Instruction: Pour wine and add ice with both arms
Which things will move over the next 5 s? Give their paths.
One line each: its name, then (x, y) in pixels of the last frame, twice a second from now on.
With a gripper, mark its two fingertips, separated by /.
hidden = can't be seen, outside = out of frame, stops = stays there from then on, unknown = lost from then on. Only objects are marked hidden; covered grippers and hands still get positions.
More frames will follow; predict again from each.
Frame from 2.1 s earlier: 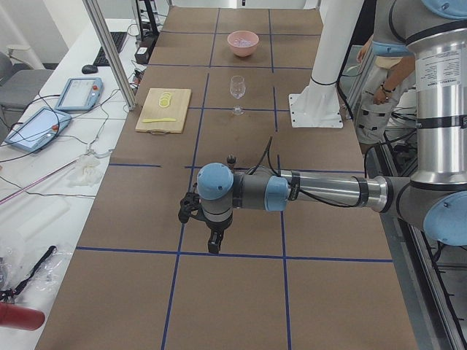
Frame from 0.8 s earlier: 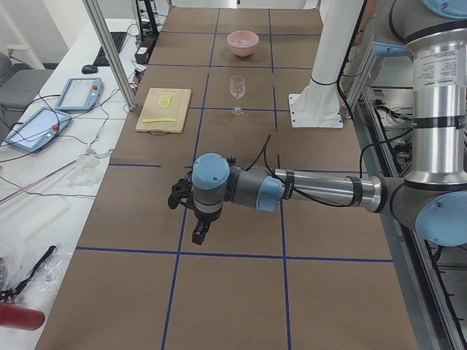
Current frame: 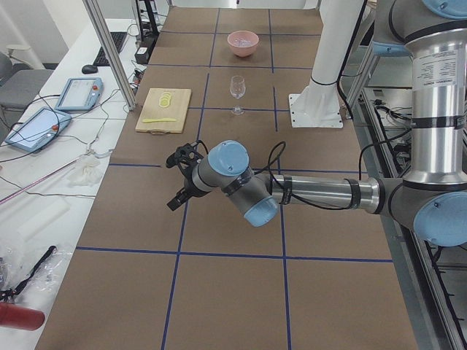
robot's left gripper: (172, 201)/(192, 184) (182, 170)/(199, 154) (195, 157)/(208, 141) (211, 159)/(219, 144) (223, 162)/(229, 146) (225, 163)/(230, 148) (224, 172)/(229, 156) (224, 175)/(229, 161) stops

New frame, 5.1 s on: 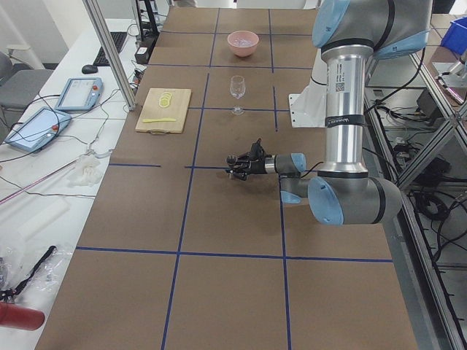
steel jigger: (231, 167) (231, 166) (232, 154) (233, 140) (233, 123) (233, 111) (233, 100) (233, 89) (232, 86) (231, 84) (231, 83)
robot's left gripper: (226, 171)/(229, 164) (226, 169)/(228, 164) (226, 163)/(228, 159) (228, 143)/(231, 140) (228, 125)/(231, 123) (227, 105)/(230, 103) (227, 93)/(230, 92) (228, 91)/(230, 91) (227, 89)/(230, 90) (227, 85)/(229, 87) (225, 84)/(227, 87)

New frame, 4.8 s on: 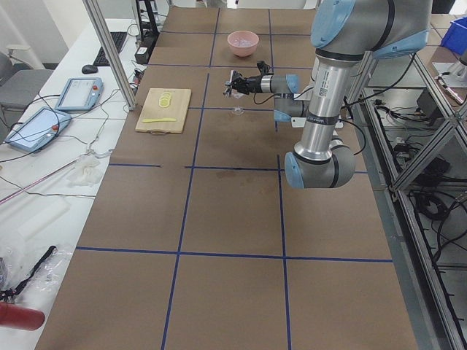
steel jigger: (231, 83) (231, 82) (231, 81) (230, 79) (230, 77) (233, 101) (235, 122) (236, 139) (229, 156) (228, 160) (227, 163)
robot's left gripper: (226, 84)/(227, 87) (225, 83)/(227, 86) (225, 81)/(226, 85) (226, 78)/(226, 82) (225, 76)/(227, 79) (226, 93)/(229, 95) (231, 124)/(234, 124) (231, 141)/(233, 139) (224, 159)/(226, 156) (222, 166)/(223, 162) (221, 168)/(223, 164)

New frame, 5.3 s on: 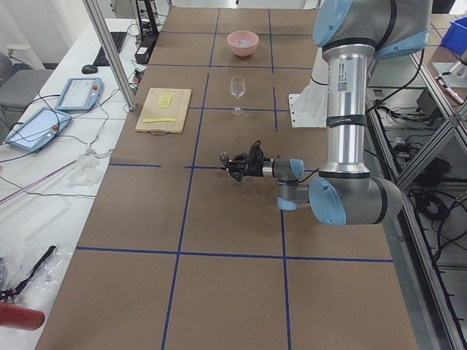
steel jigger: (226, 165) (228, 164) (230, 164) (232, 165) (234, 165) (236, 166) (236, 166) (236, 166) (236, 166) hidden hidden
robot's left gripper: (222, 168)/(223, 164) (224, 168)/(225, 164) (226, 167)/(227, 163) (227, 166)/(228, 163) (228, 167)/(230, 163) (228, 168)/(231, 161) (227, 169)/(231, 157) (226, 164)/(230, 147) (223, 157)/(229, 141) (202, 164)/(212, 150) (173, 175)/(186, 164)

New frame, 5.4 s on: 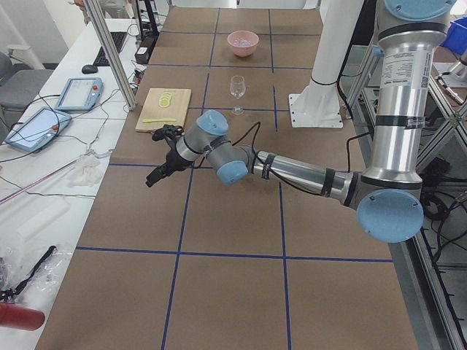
clear ice cube: (244, 43) (244, 43) (244, 43) (244, 43) (244, 43) (244, 43) (244, 43) (244, 43) (244, 43) (240, 50) (236, 58)
robot's left gripper: (147, 189)/(165, 179) (174, 244)/(188, 224) (209, 259)/(220, 233) (214, 251)/(225, 226) stops
robot's right gripper: (239, 7)/(236, 2) (239, 7)/(237, 2) (238, 6)/(236, 2) (236, 14)/(235, 10) (239, 29)/(239, 25) (243, 42)/(242, 37) (245, 46)/(244, 42) (246, 47)/(245, 43) (245, 46)/(245, 44) (241, 43)/(241, 41) (233, 53)/(233, 50)

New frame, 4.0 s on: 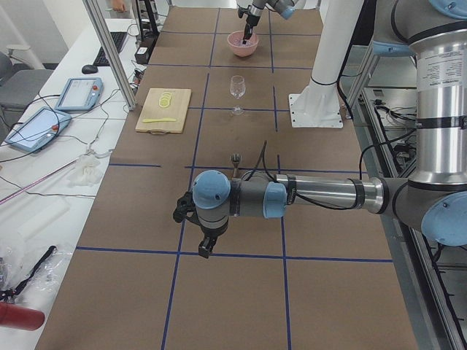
clear ice cube: (244, 43) (240, 50) (236, 58) (234, 65) (236, 72) (237, 76) (238, 79) (238, 85) (237, 92) stops
robot's left gripper: (209, 251)/(222, 227) (211, 254)/(223, 229) (211, 253)/(223, 228) (210, 252)/(222, 227) (210, 251)/(222, 227) (210, 252)/(222, 227) (210, 252)/(222, 227) (210, 252)/(222, 227) (210, 253)/(223, 228) (219, 260)/(230, 234) (227, 263)/(237, 236)
robot's right gripper: (245, 45)/(245, 43) (240, 43)/(240, 41) (233, 53)/(233, 51) (235, 67)/(235, 64) (237, 74)/(238, 71) (239, 77)/(239, 74) (239, 79)/(239, 76) (239, 80)/(239, 74) (237, 78)/(237, 68) (220, 55)/(219, 46) (217, 23)/(213, 15)

